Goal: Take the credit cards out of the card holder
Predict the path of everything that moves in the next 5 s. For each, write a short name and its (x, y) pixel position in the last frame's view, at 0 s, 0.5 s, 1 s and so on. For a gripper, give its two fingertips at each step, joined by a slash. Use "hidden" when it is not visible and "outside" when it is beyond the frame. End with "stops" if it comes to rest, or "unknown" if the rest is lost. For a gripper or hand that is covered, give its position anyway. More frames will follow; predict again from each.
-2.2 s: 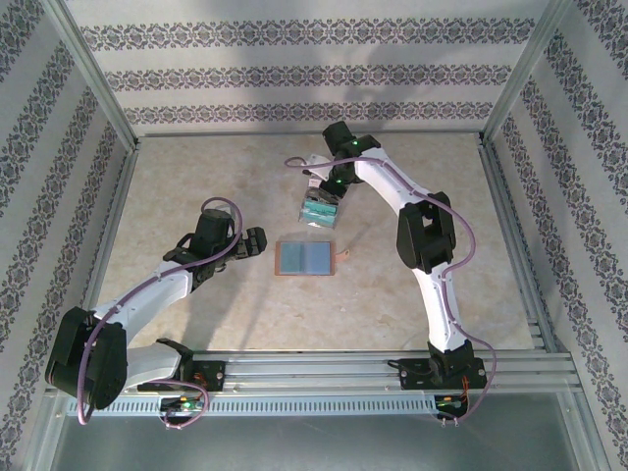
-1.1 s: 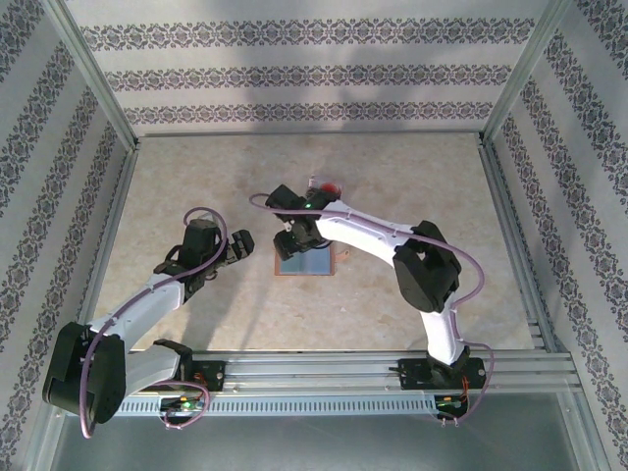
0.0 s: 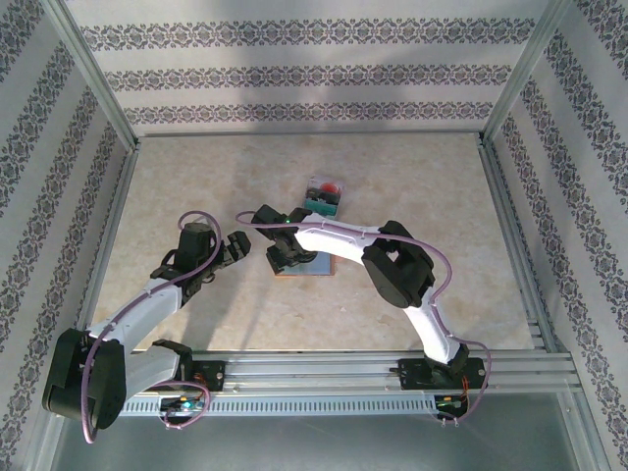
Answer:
brown card holder: (304, 258) (304, 258) (307, 271) (308, 275) (314, 272) (316, 271) (317, 271) (318, 270) (322, 269) (329, 268) (328, 269)
teal credit card: (291, 258) (291, 258) (293, 274) (294, 279) (301, 277) (304, 277) (306, 277) (307, 278) (310, 276) (316, 272) (316, 273)
robot's left gripper: (217, 249)/(244, 236) (216, 249)/(243, 236) (214, 242)/(242, 230) (213, 240)/(241, 229) (225, 241)/(256, 234) (247, 242)/(276, 242) (267, 254)/(288, 256) (279, 265)/(294, 267) (292, 270)/(297, 271) (299, 260)/(304, 261) (282, 249)/(292, 248)
robot's right gripper: (278, 264)/(297, 255) (286, 260)/(295, 257) (295, 272)/(299, 270) (305, 272)/(313, 269) (319, 264)/(328, 261) (336, 260)/(348, 257) (338, 238)/(373, 234) (355, 227)/(387, 229) (341, 238)/(373, 238) (326, 251)/(351, 252) (305, 267)/(325, 263)

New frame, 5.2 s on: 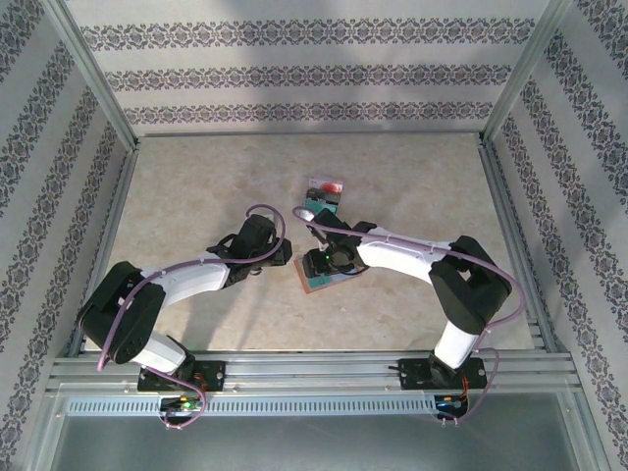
brown card holder: (328, 269) (328, 268) (327, 268) (326, 268) (325, 270) (325, 270) (325, 270) (325, 270) (319, 271) stops
teal credit card: (316, 273) (316, 272) (315, 272) (314, 272) (313, 272) (313, 272) (314, 271) (316, 269) (322, 268) (326, 258) (325, 224)
robot's left gripper: (282, 245)/(290, 245) (299, 259)/(303, 259) (303, 263)/(304, 263) (303, 263)/(304, 263) (302, 263)/(303, 263) (302, 263)/(303, 263) (301, 263)/(303, 263) (301, 262)/(302, 263) (296, 259)/(298, 259) (290, 255)/(296, 255) (275, 238)/(298, 239)
robot's right gripper: (308, 268)/(326, 265) (312, 267)/(325, 267) (313, 267)/(322, 268) (315, 266)/(321, 268) (313, 265)/(318, 267) (313, 266)/(316, 268) (316, 262)/(318, 264) (320, 262)/(320, 262) (327, 262)/(327, 263) (330, 252)/(332, 253) (328, 218)/(328, 218)

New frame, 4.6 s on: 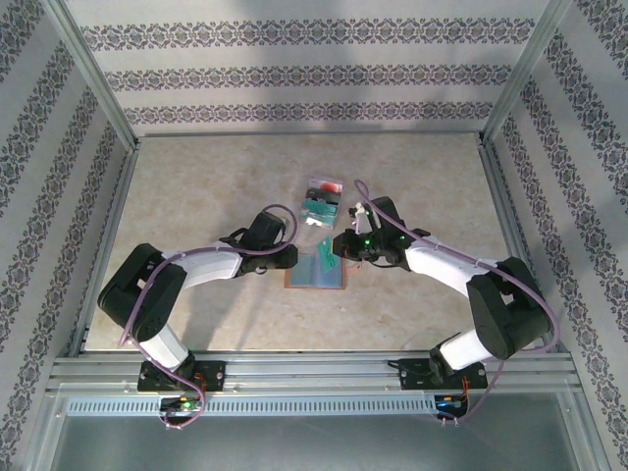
teal credit card: (327, 254) (325, 217) (317, 202) (317, 202) (317, 202) (317, 204) stops
robot's left gripper: (289, 253)/(297, 253) (267, 238)/(297, 238) (253, 239)/(285, 238) (247, 238)/(279, 237) (244, 238)/(276, 237) (243, 238)/(275, 236) (243, 238)/(275, 236) (229, 243)/(259, 234) (221, 244)/(250, 232) (217, 246)/(245, 234) (216, 245)/(244, 232)
robot's right gripper: (330, 247)/(331, 247) (326, 211)/(326, 211) (322, 197)/(322, 197) (321, 190)/(321, 190) (321, 198)/(321, 198) (320, 201)/(320, 200) (320, 202)/(327, 194) (304, 227)/(320, 220) (286, 275)/(307, 269) (286, 274)/(306, 269) (294, 275)/(306, 272)

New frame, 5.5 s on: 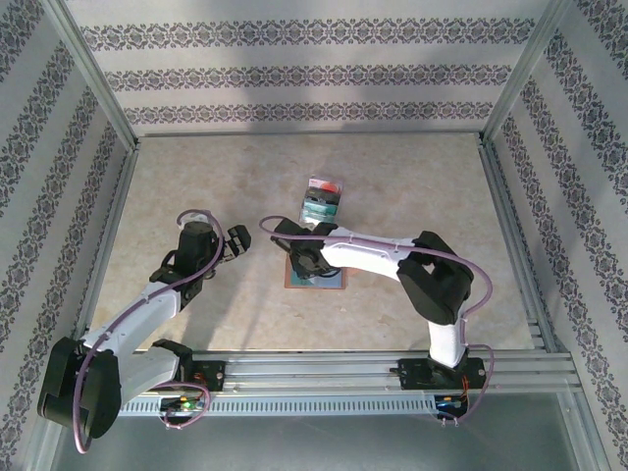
robot's left gripper: (215, 240)/(244, 228) (240, 243)/(264, 239) (280, 257)/(293, 258) (296, 264)/(299, 265) stops
robot's right gripper: (304, 267)/(316, 264) (329, 270)/(341, 268) (349, 262)/(360, 261) (329, 255)/(335, 255) (311, 263)/(318, 264) (307, 263)/(314, 264) (307, 266)/(315, 267) (306, 266)/(312, 268) (306, 264)/(309, 266) (307, 261)/(309, 263) (311, 261)/(312, 262)

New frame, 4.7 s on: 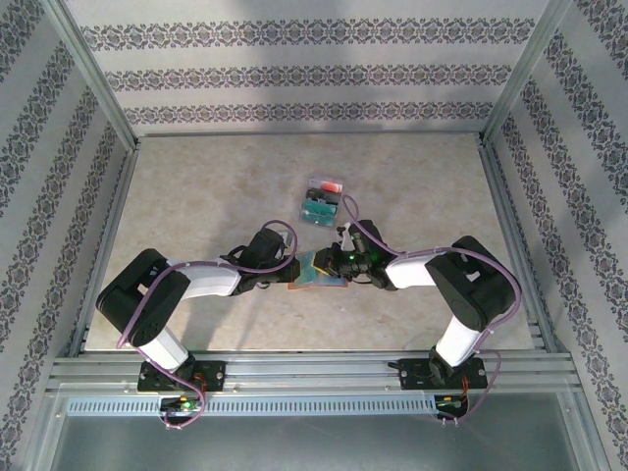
teal credit card: (306, 268) (308, 266) (311, 264) (313, 262) (315, 259) (317, 255) (320, 234) (322, 204) (314, 193) (315, 198) (315, 203)
robot's left gripper: (299, 266)/(301, 266) (300, 266)/(301, 266) (300, 265)/(300, 265) (299, 265)/(299, 265) (298, 264)/(298, 264) (295, 262)/(295, 262) (283, 258)/(291, 258) (260, 246)/(290, 245) (247, 241)/(278, 238) (228, 242)/(260, 237) (221, 242)/(254, 236)
robot's right gripper: (310, 261)/(311, 263) (310, 259)/(311, 260) (307, 258)/(309, 260) (315, 257)/(316, 257) (309, 258)/(311, 260) (316, 259)/(316, 259) (325, 233)/(325, 234) (324, 204)/(325, 203) (315, 191)/(315, 191) (314, 194)/(315, 194) (315, 199)/(315, 198)

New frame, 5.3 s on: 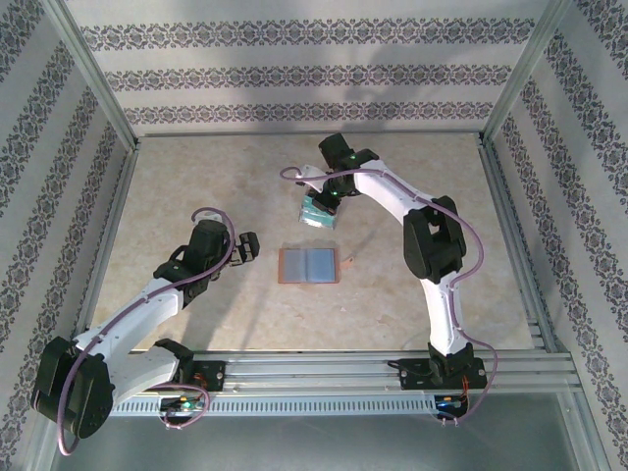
robot's left gripper: (220, 242)/(252, 236) (219, 243)/(252, 236) (218, 243)/(250, 236) (218, 243)/(250, 236) (212, 242)/(244, 235) (192, 224)/(227, 217) (177, 215)/(213, 210) (177, 208)/(211, 206) (189, 221)/(221, 223) (185, 213)/(218, 213) (185, 213)/(218, 213)
robot's right gripper: (315, 202)/(315, 202) (317, 202)/(317, 202) (318, 205)/(321, 200) (318, 199)/(324, 191) (333, 205)/(345, 193) (376, 220)/(404, 209) (403, 227)/(441, 222) (415, 222)/(453, 223) (417, 225)/(453, 227) (411, 221)/(446, 222) (408, 207)/(441, 207)

